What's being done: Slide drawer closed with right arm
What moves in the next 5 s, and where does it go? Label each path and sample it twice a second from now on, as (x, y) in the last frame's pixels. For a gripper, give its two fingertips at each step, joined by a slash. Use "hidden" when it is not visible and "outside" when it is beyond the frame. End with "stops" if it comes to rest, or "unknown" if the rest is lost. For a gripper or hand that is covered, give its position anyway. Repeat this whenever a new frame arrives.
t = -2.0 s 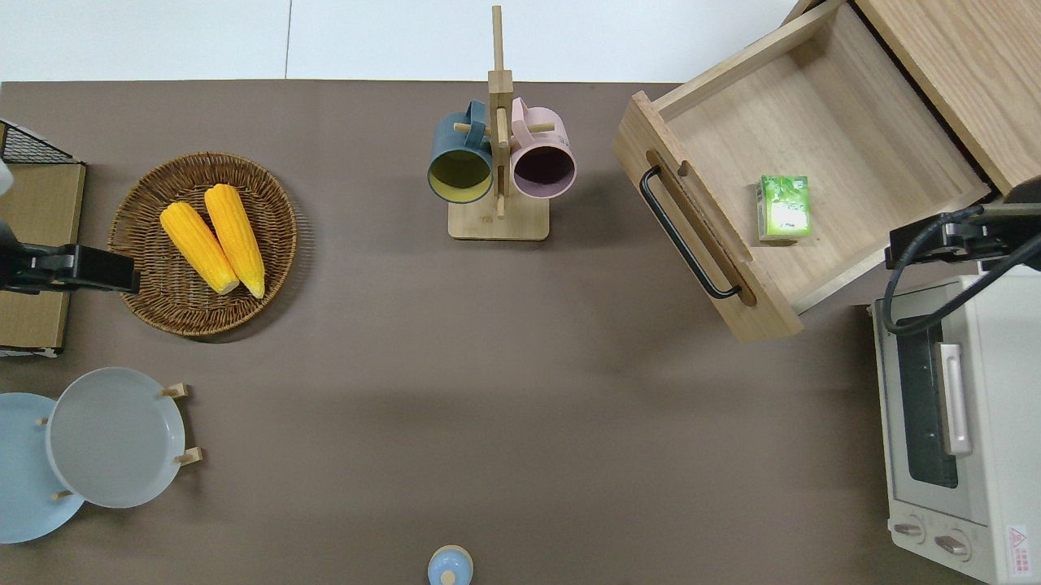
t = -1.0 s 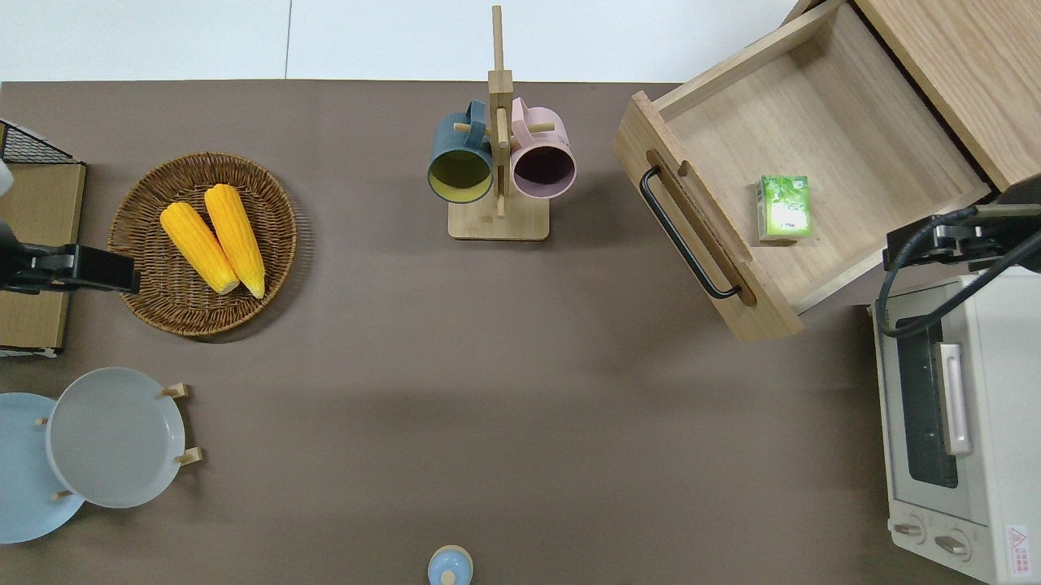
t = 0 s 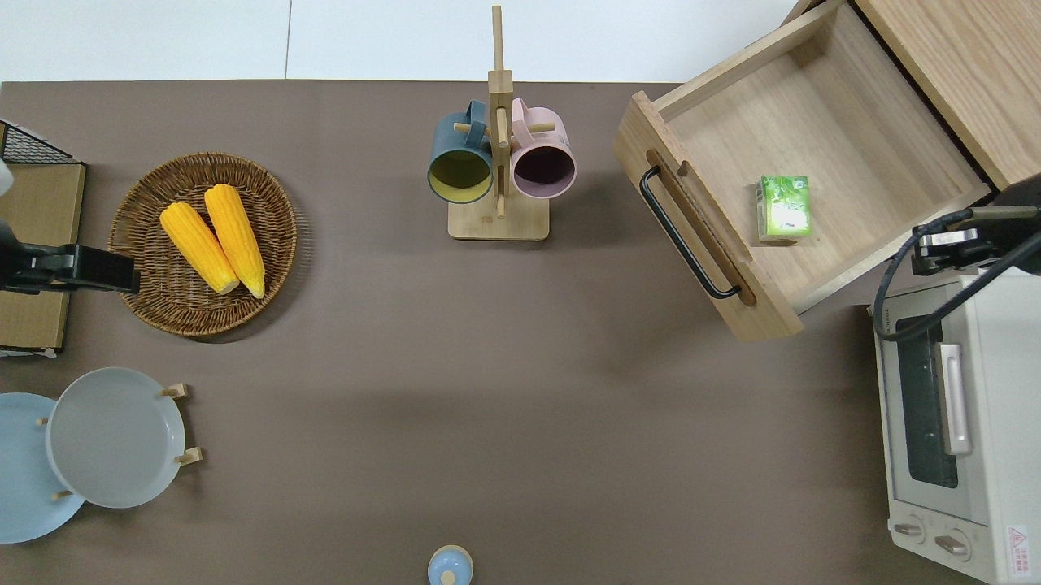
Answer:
wooden drawer with black handle: (804, 169) (804, 169) (804, 169) (804, 169) (804, 169) (804, 169) (804, 169) (815, 162) (863, 134) (917, 101) (946, 83)
right gripper: (921, 249)/(921, 268) (873, 257)/(874, 277) (826, 265)/(828, 286) (723, 285)/(730, 304) (691, 315)/(703, 335) (652, 269)/(661, 285) (661, 236)/(671, 253) (696, 217)/(706, 234) (744, 189)/(754, 205) (799, 157)/(809, 173) (828, 139)/(838, 156)

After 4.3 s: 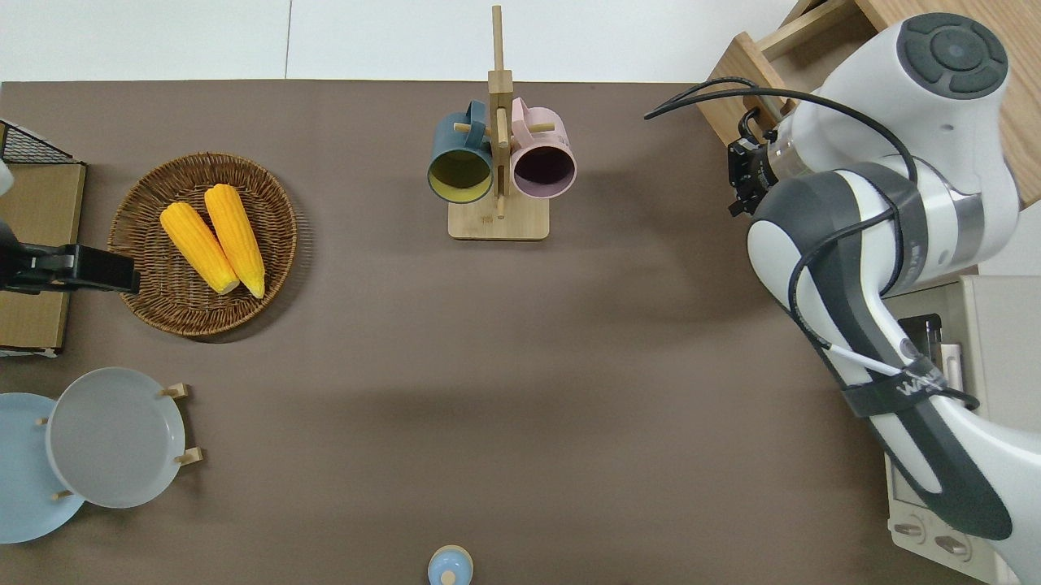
wooden drawer with black handle: (908, 107) (937, 89) (966, 71) (989, 57) stops
right gripper: (789, 163)/(799, 179) (818, 145)/(828, 161) (848, 128)/(858, 144) (872, 114)/(882, 130) (875, 112)/(885, 128) (877, 111)/(887, 127) (863, 121)/(873, 138) (839, 139)/(849, 156) (818, 171)/(827, 188) (853, 212)/(859, 230) (902, 239)/(905, 259)

